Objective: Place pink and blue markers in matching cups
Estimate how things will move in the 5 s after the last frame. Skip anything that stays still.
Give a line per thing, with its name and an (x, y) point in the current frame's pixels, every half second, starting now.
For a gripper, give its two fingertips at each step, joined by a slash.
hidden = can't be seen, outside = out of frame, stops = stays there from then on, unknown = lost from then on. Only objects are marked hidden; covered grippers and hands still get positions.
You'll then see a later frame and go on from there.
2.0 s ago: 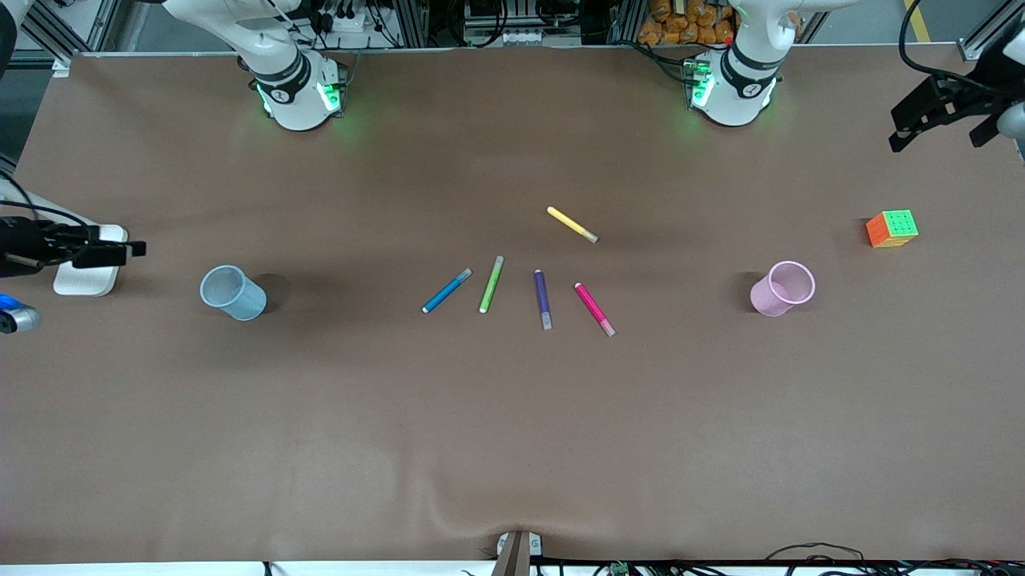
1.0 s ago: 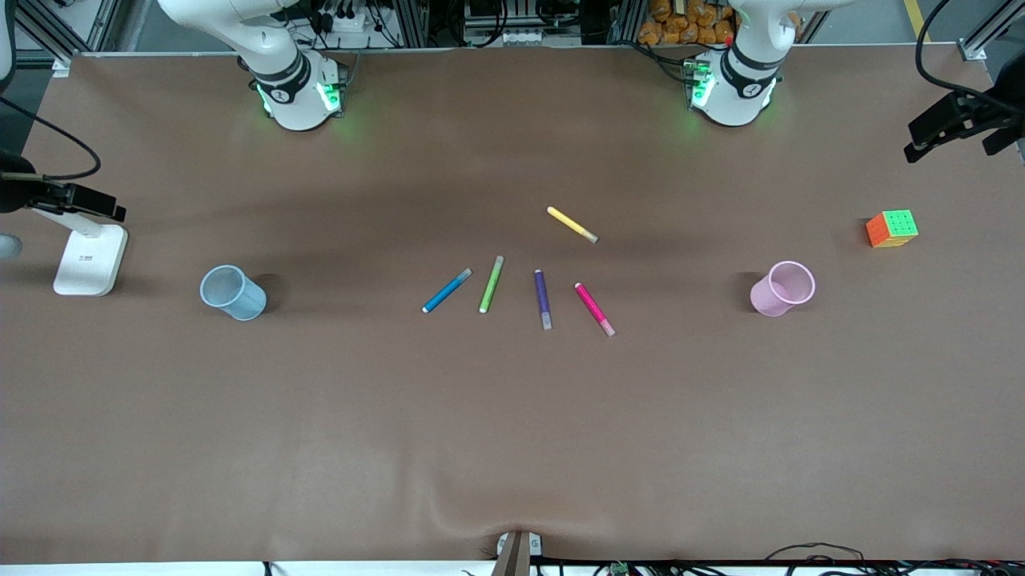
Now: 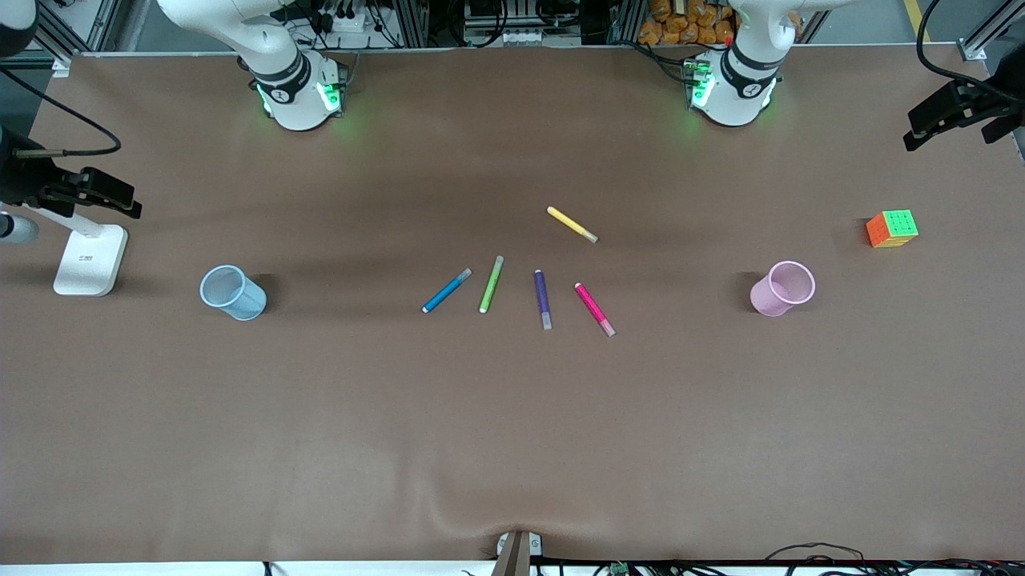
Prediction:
robot's left gripper: (912, 148)/(985, 140) (911, 148)/(985, 139) (910, 147)/(984, 139) (883, 160)/(953, 154) (821, 195)/(882, 190) (736, 219)/(791, 212) (693, 224)/(744, 213) (675, 243)/(723, 230) (643, 267)/(688, 253) (628, 277)/(671, 262) (623, 285)/(665, 270)
robot's right gripper: (74, 211)/(137, 212) (32, 200)/(101, 201) (19, 162)/(89, 162) (24, 146)/(88, 144) (49, 149)/(117, 143) (42, 148)/(109, 143) (38, 147)/(106, 144) (23, 163)/(91, 161) (28, 173)/(95, 171) (83, 221)/(142, 219) (102, 221)/(157, 221)

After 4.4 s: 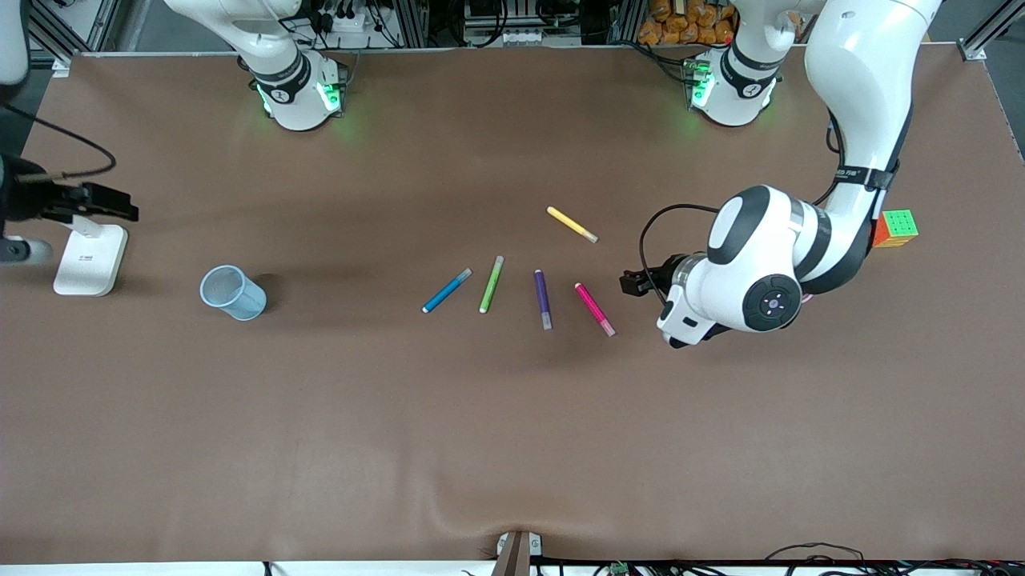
pink marker: (594, 309) (594, 309) (594, 309) (594, 309) (594, 309) (594, 309) (590, 311) (593, 318) (629, 316) (672, 312) (724, 302)
robot's left gripper: (629, 276)/(672, 261) (625, 284)/(667, 268) (613, 292)/(653, 275) (588, 301)/(625, 282) (591, 324)/(621, 299) (588, 328)/(612, 306) (593, 320)/(600, 314) (595, 324)/(601, 319) (632, 330)/(638, 324) (679, 320)/(686, 314) (736, 316)/(744, 311)
robot's right gripper: (75, 217)/(135, 215) (103, 228)/(158, 226) (125, 201)/(180, 216) (161, 220)/(214, 238) (233, 215)/(281, 243) (334, 206)/(376, 237) (369, 207)/(406, 239) (396, 239)/(425, 271) (428, 240)/(454, 272) (449, 242)/(472, 275) (450, 255)/(469, 282)

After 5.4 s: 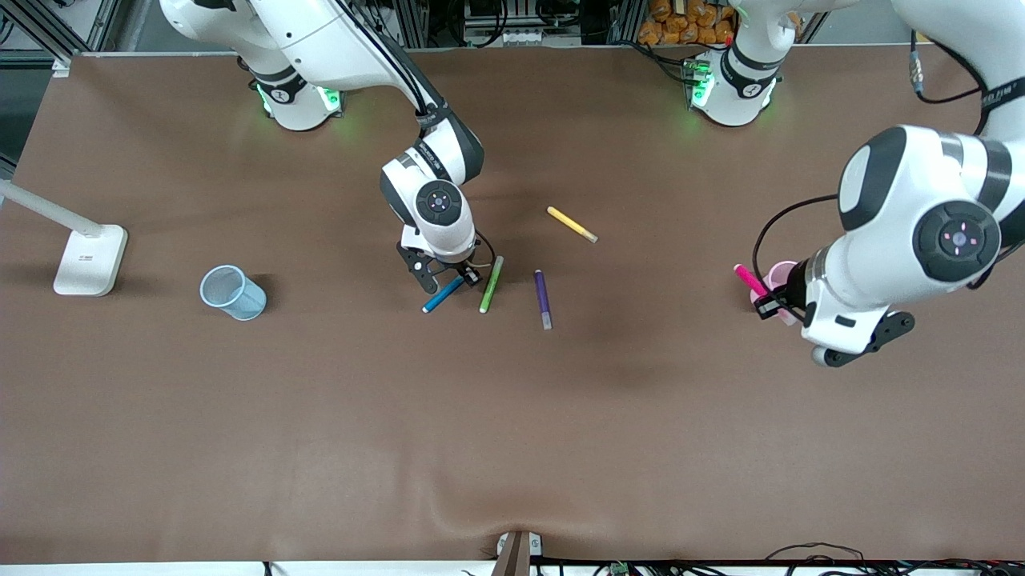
pink marker: (764, 294) (779, 285) (794, 277) (810, 268) (814, 270) (818, 273) (820, 277) (811, 285) (800, 290) (793, 293) (793, 293)
blue marker: (447, 291) (429, 288) (411, 285) (393, 282) (351, 278) (308, 274) (268, 269) (238, 261) (231, 264) (231, 271) (232, 277)
robot's left gripper: (768, 303)/(777, 298) (799, 292)/(808, 287) (814, 278)/(822, 273) (814, 273)/(822, 268) (814, 273)/(821, 268) (817, 274)/(825, 270) (822, 284)/(829, 280) (815, 291)/(822, 287) (807, 298)/(832, 284) (828, 296)/(869, 270) (842, 287)/(888, 258)
robot's right gripper: (454, 259)/(469, 280) (459, 266)/(465, 274) (460, 267)/(464, 272) (422, 259)/(426, 265) (370, 253)/(375, 258) (315, 246)/(320, 251) (284, 235)/(289, 240) (245, 226)/(251, 231) (229, 229)/(234, 233) (232, 241)/(237, 245) (227, 251)/(237, 259)

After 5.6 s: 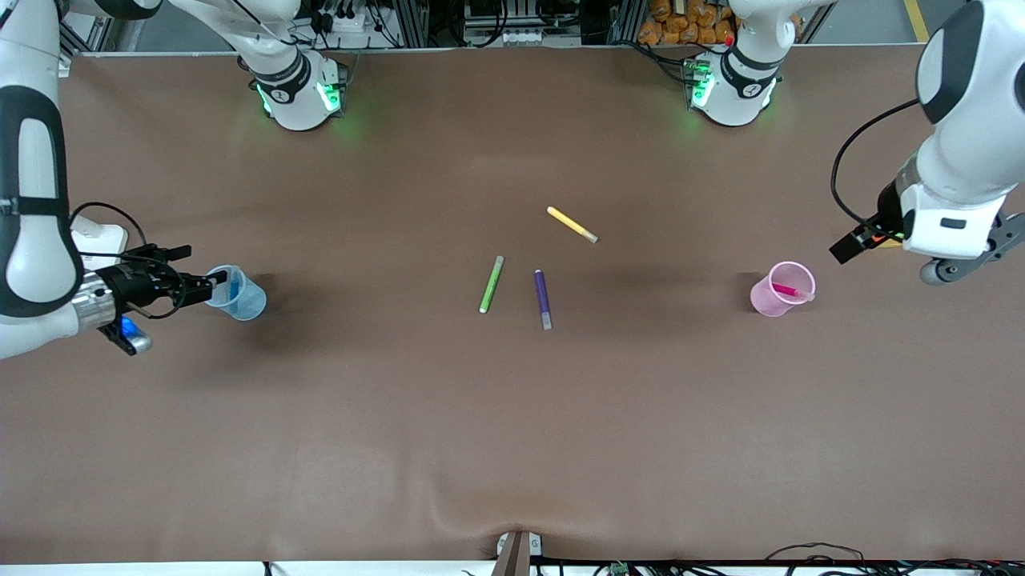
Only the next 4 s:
robot's left gripper: (845, 256)/(897, 224) (876, 220)/(940, 196) (893, 207)/(959, 188) (901, 185)/(971, 167) (893, 185)/(963, 169) (877, 178)/(945, 163) (895, 175)/(963, 159) stops
robot's right gripper: (191, 250)/(224, 274) (160, 275)/(197, 296) (122, 273)/(162, 292) (72, 213)/(118, 227) (65, 163)/(120, 174) (65, 160)/(127, 167) (60, 153)/(122, 149) (52, 149)/(119, 147) (35, 157)/(107, 153)

